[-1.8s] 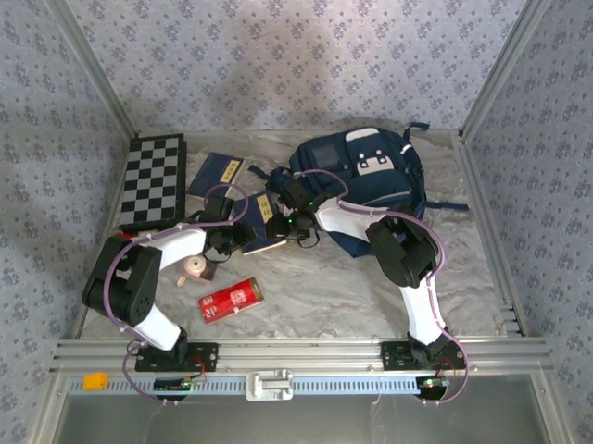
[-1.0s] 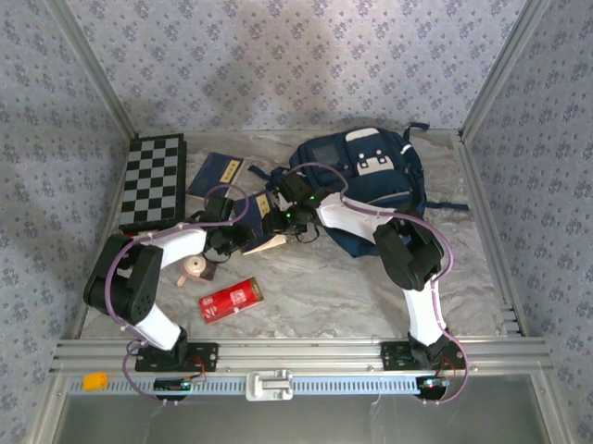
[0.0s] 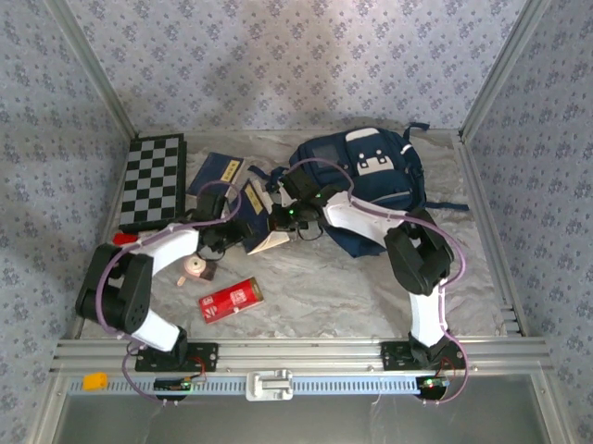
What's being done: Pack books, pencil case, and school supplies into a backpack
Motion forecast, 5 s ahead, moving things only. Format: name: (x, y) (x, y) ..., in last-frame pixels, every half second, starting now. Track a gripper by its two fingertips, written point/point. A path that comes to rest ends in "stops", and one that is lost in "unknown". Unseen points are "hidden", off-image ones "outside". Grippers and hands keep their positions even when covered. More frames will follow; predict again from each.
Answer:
navy book with yellow label: (259, 217) (277, 211) (282, 206) (278, 202) (279, 199) (282, 197) (287, 191) (292, 185) (311, 186) (350, 200) (389, 214)
left gripper: (252, 228)/(238, 241) (250, 205)/(237, 223) (254, 192)/(242, 215) (263, 188)/(250, 214) (266, 193)/(254, 214) (268, 201)/(257, 214) (271, 199)/(262, 209) (276, 195)/(268, 204) (289, 198)/(281, 206) (314, 211)/(304, 218) (339, 224)/(328, 231)
right gripper: (268, 221)/(271, 227) (279, 205)/(283, 210) (286, 201)/(290, 206) (291, 205)/(295, 209) (296, 208)/(303, 215) (300, 210)/(311, 221) (301, 205)/(313, 219) (300, 198)/(314, 215) (314, 200)/(326, 217) (348, 216)/(357, 227) (382, 231)/(387, 237)

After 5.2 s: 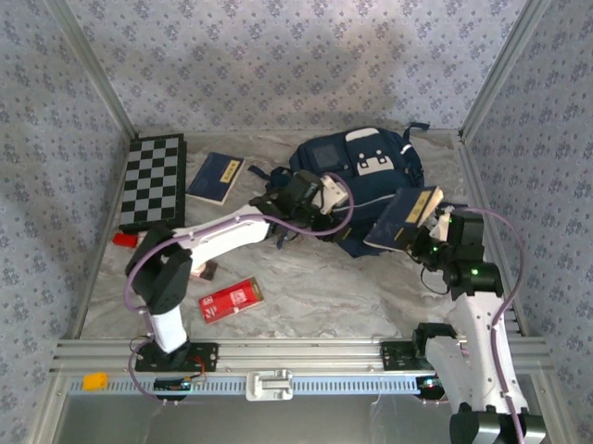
navy book with yellow label: (404, 219) (423, 237) (427, 242) (424, 240) (408, 230) (386, 220) (395, 226) (351, 214) (334, 208) (331, 207) (329, 206)
navy backpack: (357, 188) (357, 188) (357, 188) (357, 188) (347, 189) (331, 189) (325, 188) (322, 195) stops
left gripper: (349, 229)/(337, 236) (386, 232)/(372, 239) (393, 231)/(381, 238) (385, 231)/(379, 236) (367, 214)/(364, 218) (348, 193)/(344, 196) (340, 184)/(336, 188) (331, 185)/(327, 189) (327, 187)/(323, 191) stops
right gripper: (396, 237)/(399, 241) (410, 252)/(413, 256) (414, 255)/(417, 259) (412, 254)/(416, 258) (401, 248)/(405, 252) (383, 243)/(387, 247) (386, 246)/(390, 250) (350, 230)/(354, 234) (338, 218)/(342, 222) (336, 221)/(340, 225) (334, 223)/(338, 228)

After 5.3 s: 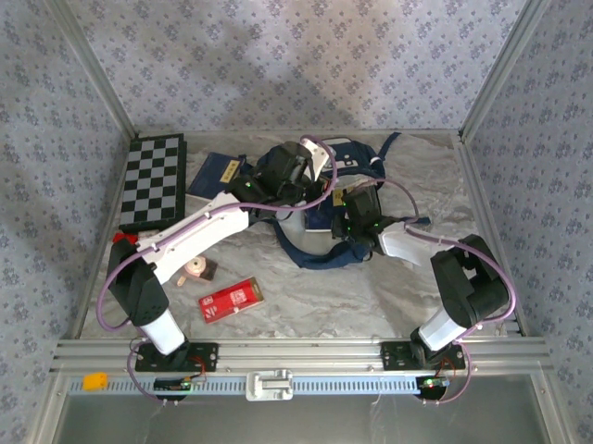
navy book with yellow label: (216, 178) (216, 178) (216, 178) (216, 178) (216, 178) (218, 185) (225, 202) (228, 211) stops
navy backpack: (321, 198) (321, 198) (322, 199) (322, 199) (322, 199) (329, 197) (347, 194) (354, 192) stops
left gripper: (325, 187)/(322, 191) (323, 191)/(320, 195) (317, 210)/(304, 225) (242, 184)/(226, 199) (228, 173)/(209, 188) (224, 176)/(203, 191) (233, 199)/(212, 215) (230, 208)/(210, 225) (221, 209)/(202, 225) stops
right gripper: (333, 225)/(336, 230) (337, 225)/(348, 238) (341, 232)/(351, 245) (269, 226)/(279, 238) (250, 218)/(260, 228) (248, 212)/(257, 223) (271, 211)/(279, 221) (266, 210)/(274, 221) (246, 209)/(254, 221) (238, 211)/(247, 222) (235, 213)/(244, 223)

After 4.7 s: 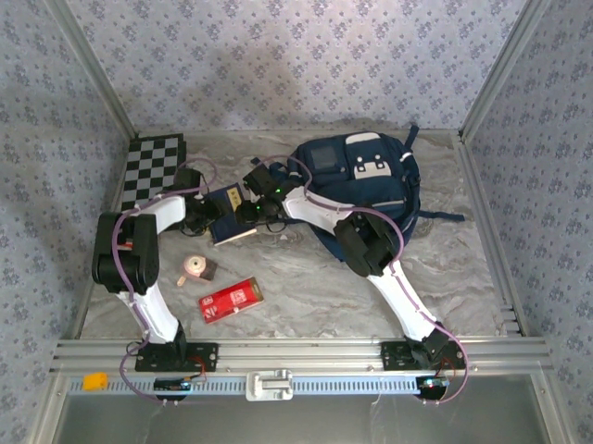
navy book with yellow label: (229, 214) (229, 214) (228, 214) (227, 214) (226, 214) (255, 193) (284, 182) (295, 182) (304, 181) (309, 180) (312, 178)
left gripper: (223, 212)/(205, 228) (223, 212)/(205, 228) (224, 212)/(206, 228) (226, 213)/(207, 228) (226, 213)/(208, 228) (233, 194)/(216, 213) (265, 189)/(251, 204) (282, 187)/(270, 201) (292, 188)/(285, 195) (298, 188)/(292, 194) (302, 188)/(297, 193)
right gripper: (235, 213)/(245, 223) (234, 214)/(243, 224) (236, 213)/(242, 222) (237, 211)/(242, 219) (238, 212)/(242, 217) (268, 199)/(272, 204) (297, 194)/(300, 199) (311, 197)/(315, 202) (317, 197)/(329, 208) (321, 196)/(335, 209) (324, 195)/(339, 210)

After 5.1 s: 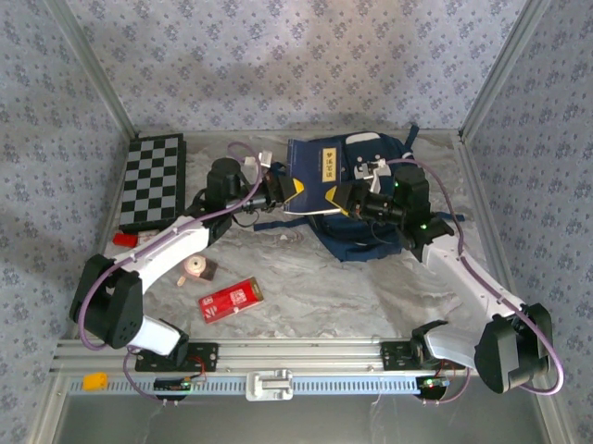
navy book with yellow label: (313, 178) (348, 187) (403, 209) (428, 223) (428, 225) (410, 225) (391, 231) (354, 226) (327, 217) (316, 211) (308, 206)
navy backpack: (354, 192) (354, 192) (354, 192) (354, 192) (353, 191) (329, 197) (306, 200) (299, 199) (297, 199) stops
left gripper: (303, 188)/(298, 192) (316, 196)/(311, 205) (346, 215)/(336, 224) (369, 225)/(355, 233) (369, 224)/(361, 229) (342, 216)/(337, 220) (318, 197)/(314, 201) (314, 184)/(311, 187) (314, 181)/(310, 184) stops
right gripper: (325, 195)/(340, 210) (355, 209)/(360, 213) (400, 226)/(403, 230) (421, 237)/(425, 241) (422, 239)/(426, 242) (410, 240)/(413, 243) (394, 245)/(398, 249) (360, 238)/(363, 242) (335, 231)/(339, 235) (326, 230)/(330, 234) (319, 227)/(324, 233)

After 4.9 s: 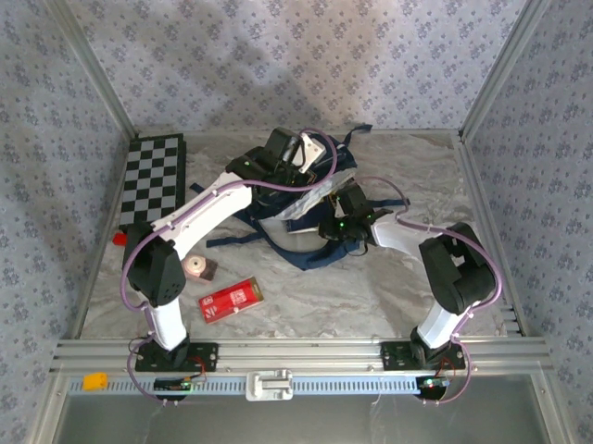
navy backpack: (294, 199) (294, 199) (298, 199) (301, 197) (304, 195) (307, 192) (314, 189) (319, 187) (323, 187) (327, 186) (329, 185)
left gripper: (310, 179)/(307, 182) (310, 179)/(307, 182) (317, 200)/(305, 209) (306, 205)/(293, 216) (293, 208)/(279, 221) (281, 210)/(266, 225) (281, 210)/(265, 227) (282, 210)/(265, 227) (283, 209)/(266, 226) (284, 208)/(267, 226) (288, 209)/(271, 228)
right gripper: (319, 228)/(322, 233) (323, 221)/(333, 232) (343, 227)/(354, 240) (338, 227)/(348, 239) (329, 225)/(339, 237) (322, 223)/(331, 235) (336, 219)/(345, 231) (333, 221)/(342, 234) (322, 227)/(331, 239) (310, 232)/(319, 244) (295, 241)/(305, 253)

